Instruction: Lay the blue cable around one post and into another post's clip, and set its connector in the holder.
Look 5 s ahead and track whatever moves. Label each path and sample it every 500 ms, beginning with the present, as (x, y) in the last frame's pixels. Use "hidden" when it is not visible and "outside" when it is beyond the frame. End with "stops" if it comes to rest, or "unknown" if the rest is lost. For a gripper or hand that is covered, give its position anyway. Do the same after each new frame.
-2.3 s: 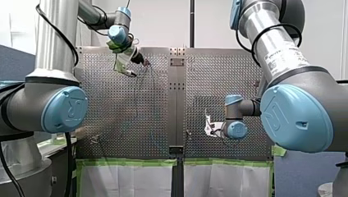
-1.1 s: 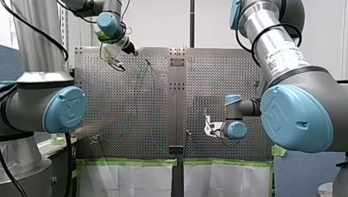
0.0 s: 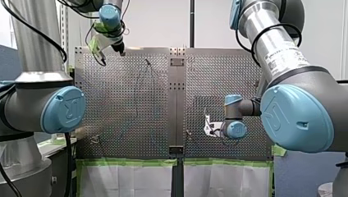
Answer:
robot's left gripper: (119, 49) (126, 47) (128, 40) (127, 27) (128, 25) (130, 30) (129, 35) (129, 35) (135, 37) (145, 46) (153, 72)

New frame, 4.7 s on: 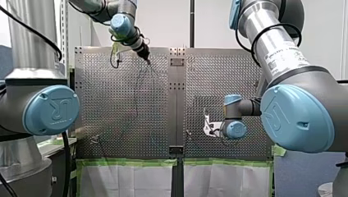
blue cable: (154, 113) (154, 113) (154, 113) (154, 113) (155, 114) (157, 115) (159, 115) (163, 115) (166, 115) stops
robot's left gripper: (148, 56) (155, 81) (158, 101) (157, 118) (158, 130) (161, 132) (165, 127) (168, 129) (176, 130) (175, 124) (175, 131)
robot's right gripper: (218, 128) (219, 129) (220, 128) (217, 122) (211, 122) (206, 118) (201, 116) (199, 112) (197, 109) (195, 109) (193, 109)

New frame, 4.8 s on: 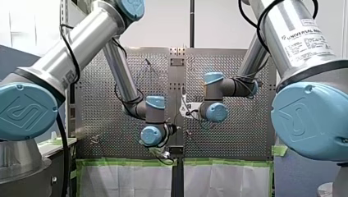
blue cable: (169, 115) (169, 115) (169, 115) (169, 116) (170, 117) (171, 118) (172, 121) (173, 127) (174, 130) stops
robot's left gripper: (173, 128) (174, 129) (171, 128) (170, 126) (167, 126) (169, 125) (172, 124) (173, 134) (172, 137) (174, 140) (175, 139)
robot's right gripper: (194, 109) (192, 108) (189, 108) (191, 110) (206, 115) (220, 121) (220, 128) (219, 140) (219, 142) (219, 139) (222, 140)

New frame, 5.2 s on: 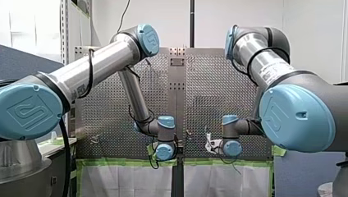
robot's right gripper: (222, 145) (223, 144) (227, 142) (227, 141) (229, 139) (232, 138) (235, 135) (238, 134) (235, 135) stops

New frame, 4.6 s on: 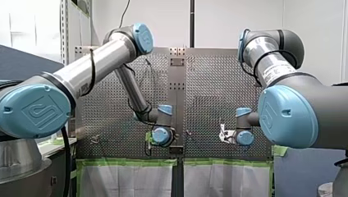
robot's left gripper: (173, 136) (176, 136) (180, 130) (181, 129) (180, 125) (179, 124) (179, 125) (179, 124) (175, 129) (169, 125) (160, 110)
robot's right gripper: (234, 136) (234, 136) (234, 136) (234, 136) (234, 136) (234, 136) (234, 135) (232, 122) (229, 108) (228, 103) (228, 110)

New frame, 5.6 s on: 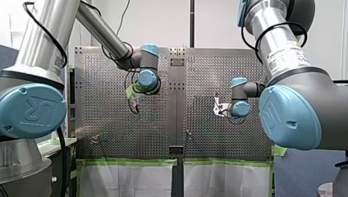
blue cable: (177, 136) (177, 136) (177, 136) (177, 136) (177, 136) (177, 136) (177, 136) (178, 135) (180, 133) (183, 130) (185, 128)
robot's left gripper: (155, 89) (146, 72) (149, 69) (143, 68) (143, 72) (133, 68) (138, 71) stops
robot's right gripper: (228, 111) (228, 111) (228, 111) (228, 111) (228, 111) (228, 112) (228, 112) (233, 111) (236, 101) (242, 76) (248, 54)

